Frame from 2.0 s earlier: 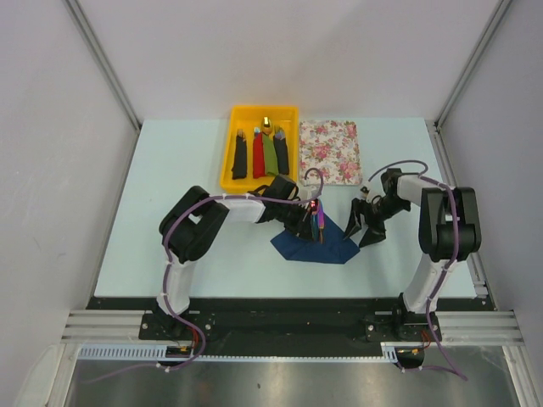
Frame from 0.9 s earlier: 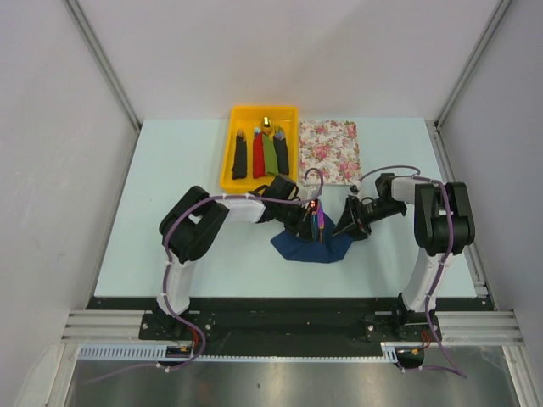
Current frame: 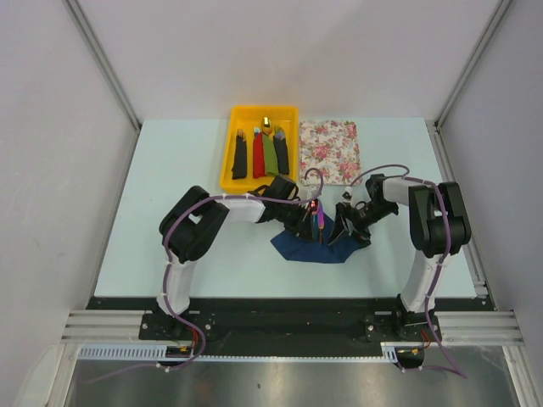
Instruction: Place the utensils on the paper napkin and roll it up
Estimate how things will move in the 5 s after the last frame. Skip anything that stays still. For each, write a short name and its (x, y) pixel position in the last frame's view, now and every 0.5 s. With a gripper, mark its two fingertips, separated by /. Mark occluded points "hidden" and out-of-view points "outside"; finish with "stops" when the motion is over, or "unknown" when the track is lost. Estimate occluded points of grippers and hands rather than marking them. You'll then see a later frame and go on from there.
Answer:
dark blue paper napkin: (316, 240) (314, 240) (309, 240) (307, 240) stops
robot's left gripper: (314, 240)/(314, 240) (314, 240)/(314, 240) (314, 240)/(314, 240) (314, 239)/(314, 239) (313, 239)/(313, 239) (303, 231)/(306, 232) (288, 228)/(293, 229) (289, 226)/(295, 227) (290, 231)/(294, 231) (292, 241)/(300, 240) (295, 239)/(301, 238)
robot's right gripper: (329, 243)/(343, 252) (330, 239)/(341, 248) (323, 237)/(331, 244) (325, 239)/(327, 241) (316, 239)/(316, 239) (311, 240)/(311, 241) (304, 239)/(310, 243) (300, 236)/(308, 242) (302, 238)/(308, 242) stops

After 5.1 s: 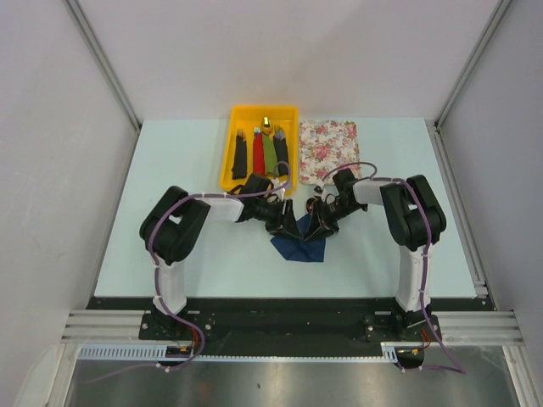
robot's left gripper: (295, 238)/(302, 237) (296, 241)/(303, 239) (300, 239)/(301, 239) (296, 241)/(296, 241) (297, 241)/(297, 241) (297, 242)/(297, 242) (296, 242)/(296, 242) (289, 227)/(293, 229) (310, 242)/(310, 242) stops
robot's right gripper: (304, 239)/(306, 240) (304, 239)/(306, 240) (304, 238)/(306, 240) (309, 216)/(312, 218) (310, 227)/(313, 228) (310, 229)/(312, 230) (310, 229)/(310, 229) (310, 229)/(310, 229) (310, 229)/(310, 229) (311, 220)/(313, 221) (311, 223)/(311, 224)

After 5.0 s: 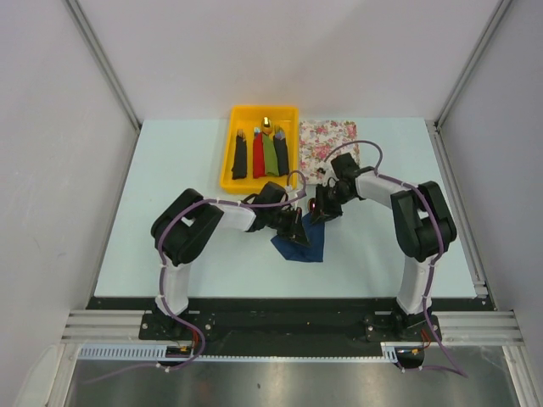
robot's left gripper: (310, 245)/(310, 245) (307, 242)/(309, 242) (311, 245)/(311, 245) (311, 245)/(311, 245) (308, 245)/(309, 245) (305, 250)/(306, 251) (268, 232)/(281, 236) (275, 240)/(286, 239) (291, 240)/(301, 239) (284, 240)/(292, 238) (282, 216)/(290, 216)

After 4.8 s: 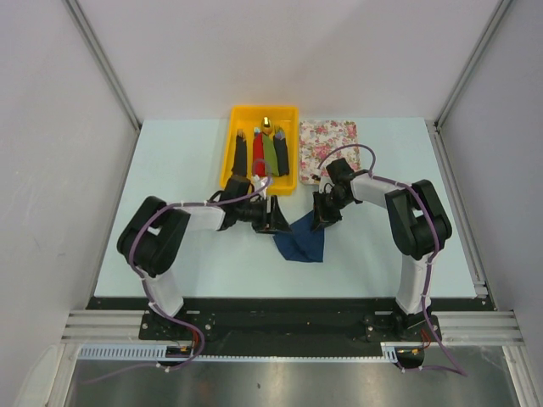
robot's left gripper: (282, 231)/(291, 229) (301, 230)/(306, 231) (299, 250)/(301, 250) (299, 250)/(300, 250) (299, 249)/(300, 249) (265, 233)/(277, 231) (288, 242)/(297, 241) (289, 241)/(296, 239) (300, 230)/(306, 227) (290, 245)/(296, 242) (290, 251)/(297, 246)
robot's right gripper: (312, 231)/(312, 231) (312, 231)/(312, 231) (311, 231)/(312, 231) (305, 232)/(307, 232) (307, 249)/(309, 249) stops

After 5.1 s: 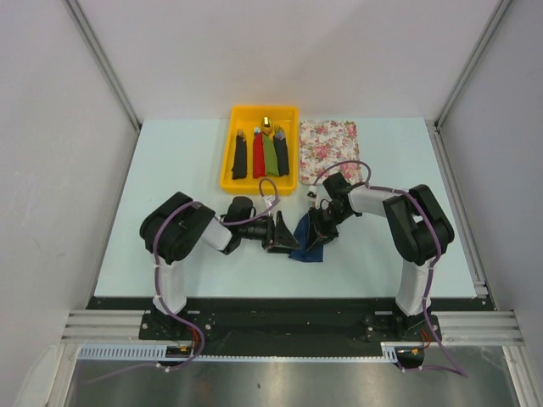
robot's left gripper: (295, 251)/(301, 246) (302, 240)/(304, 239) (295, 220)/(296, 220) (283, 224)/(291, 223) (300, 226)/(306, 226) (288, 244)/(292, 242) (299, 238)/(300, 238) (308, 248)/(308, 248) stops
robot's right gripper: (306, 249)/(308, 250) (306, 249)/(308, 250) (306, 249)/(308, 250) (306, 249)/(308, 250) (306, 249)/(308, 250) (306, 249)/(308, 250) (306, 249)/(308, 250) (306, 249)/(308, 250) (305, 240)/(309, 241) (311, 234)/(313, 234) (310, 239)/(311, 240)

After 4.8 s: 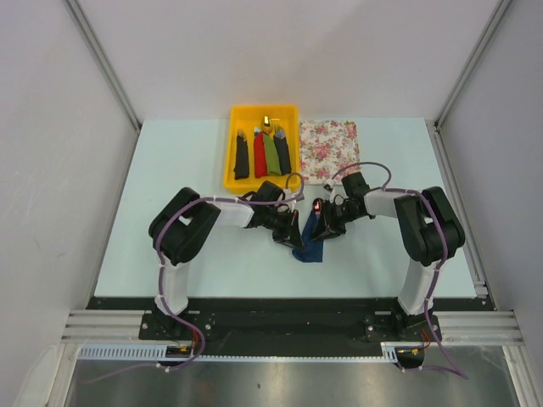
robot's left gripper: (304, 250)/(304, 250) (315, 240)/(315, 240) (321, 249)/(321, 249) (318, 248)/(318, 248) (318, 248)/(318, 248) (320, 248)/(320, 248) (327, 247)/(327, 247) (326, 249)/(326, 249) (325, 250)/(325, 250) (325, 250)/(326, 250) (319, 245)/(324, 247)
robot's right gripper: (311, 239)/(313, 240) (310, 240)/(311, 240) (310, 240)/(311, 240) (312, 232)/(314, 233) (316, 236)/(317, 236) (315, 237)/(315, 238) (315, 238)/(315, 238) (315, 236)/(317, 237) (323, 222)/(329, 225) (321, 228)/(324, 229) (324, 235)/(324, 235)

